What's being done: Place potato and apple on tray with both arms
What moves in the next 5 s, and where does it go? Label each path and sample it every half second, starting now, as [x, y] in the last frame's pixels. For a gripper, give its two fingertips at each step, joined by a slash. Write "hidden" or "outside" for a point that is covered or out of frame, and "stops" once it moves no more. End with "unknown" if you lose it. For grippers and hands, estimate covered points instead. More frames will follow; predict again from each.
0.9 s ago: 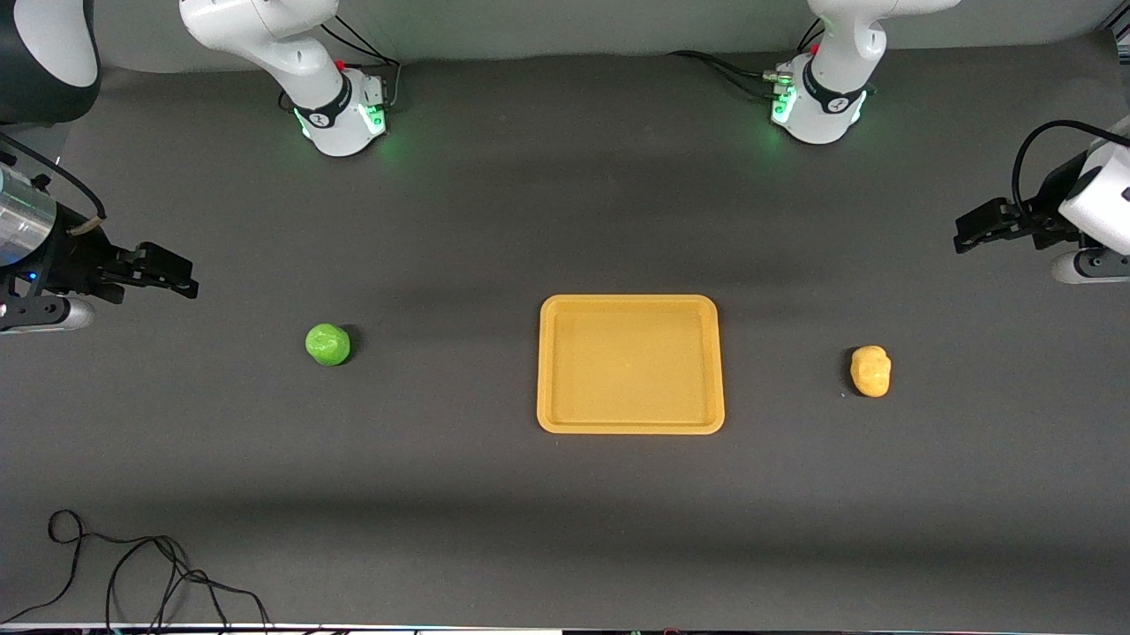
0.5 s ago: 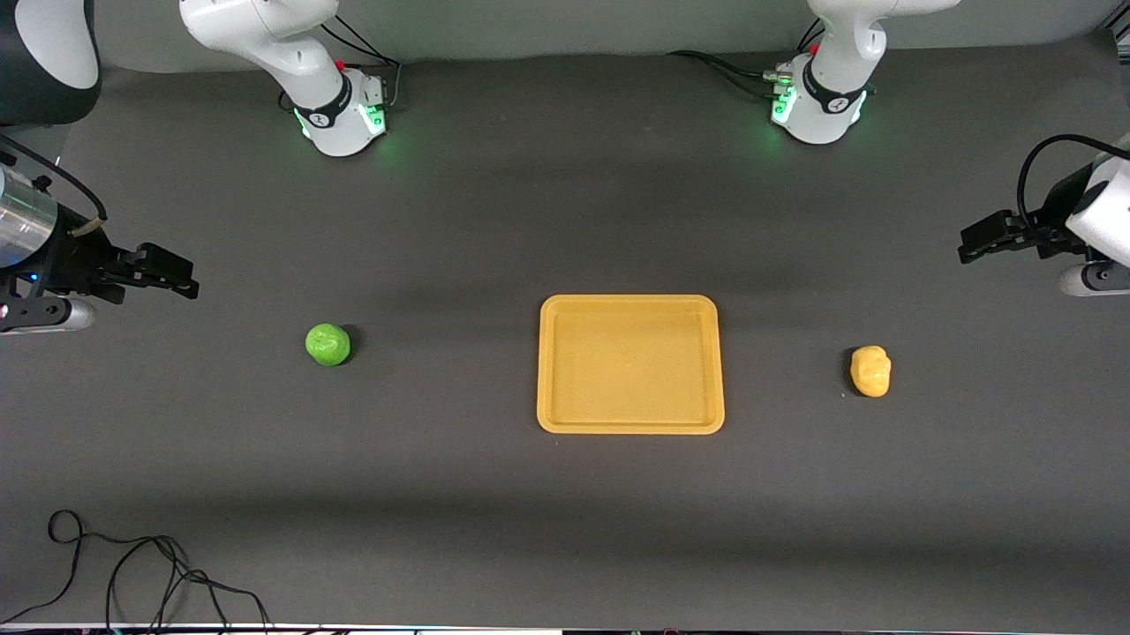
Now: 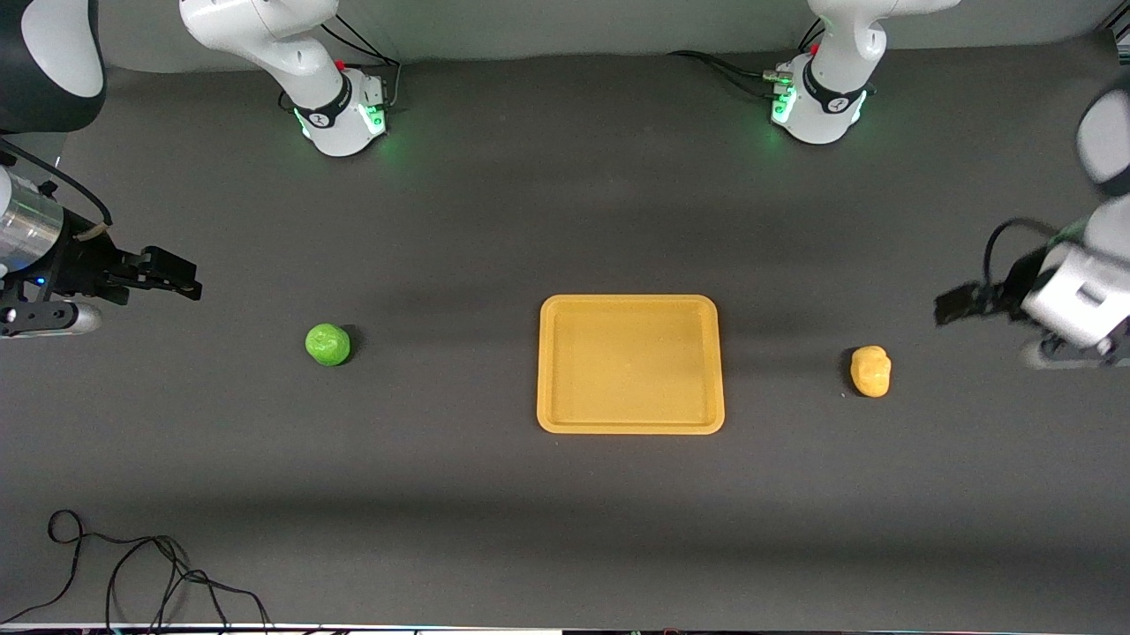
green apple: [328, 344] [328, 344] [328, 344] [328, 344] [328, 344] [328, 344] [339, 349] [377, 357] [464, 368] [559, 373] [609, 360]
yellow potato: [870, 370] [870, 370] [870, 370] [863, 367] [860, 363] hidden hidden hidden hidden [687, 372] [687, 372]
robot's left gripper: [943, 314]/[1010, 310] [857, 398]/[908, 396] [842, 385]/[890, 385] [840, 372]/[884, 372] [833, 366]/[867, 365] [693, 359]/[727, 356] [660, 373]/[692, 370] [666, 374]/[702, 371] [675, 377]/[725, 372] [802, 387]/[863, 384] [881, 330]/[951, 328]
robot's right gripper: [130, 298]/[197, 293] [181, 326]/[242, 321] [250, 349]/[301, 346] [282, 341]/[327, 339] [290, 342]/[334, 343] [302, 344]/[342, 345] [321, 350]/[353, 350] [355, 356]/[391, 354] [440, 379]/[479, 378] [540, 378]/[578, 378] [585, 361]/[622, 360]

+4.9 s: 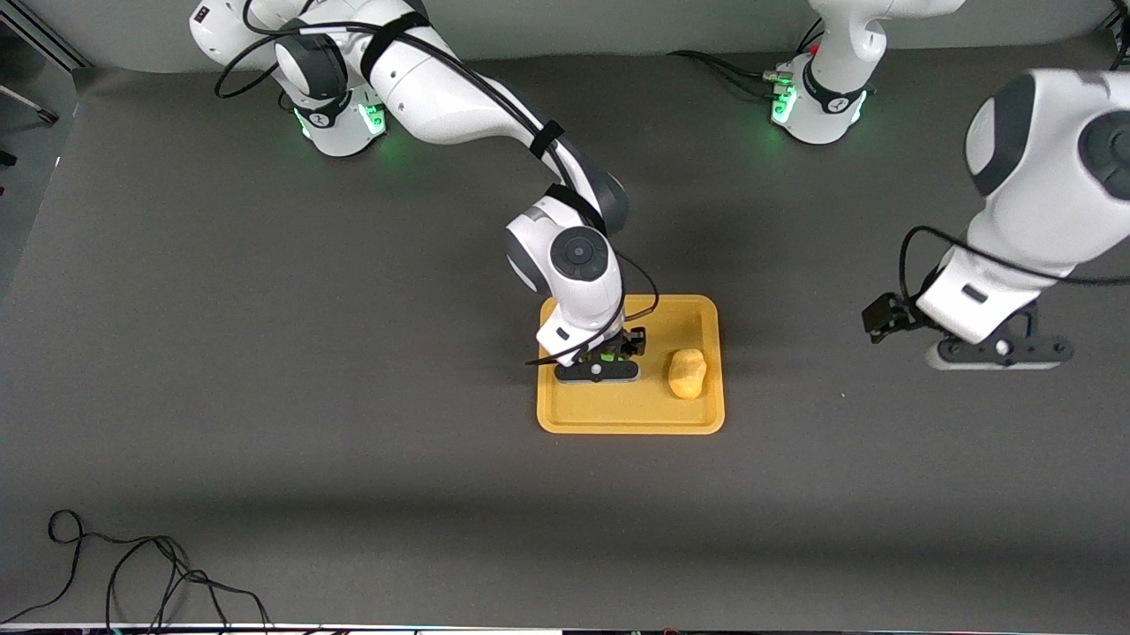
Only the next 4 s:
robot's left gripper: [875, 338]/[944, 336] [920, 312]/[991, 309] [961, 272]/[1036, 269] [979, 249]/[1056, 245] [965, 251]/[1041, 249] [938, 266]/[1011, 267] [940, 274]/[1013, 274] [949, 267]/[1024, 267] [950, 264]/[1024, 264]
robot's right gripper: [586, 360]/[623, 359] [589, 362]/[625, 361] [585, 359]/[631, 357] [563, 359]/[614, 357] [386, 352]/[445, 353] [267, 333]/[327, 337] [211, 313]/[272, 317] [133, 257]/[198, 263] [121, 245]/[184, 255]

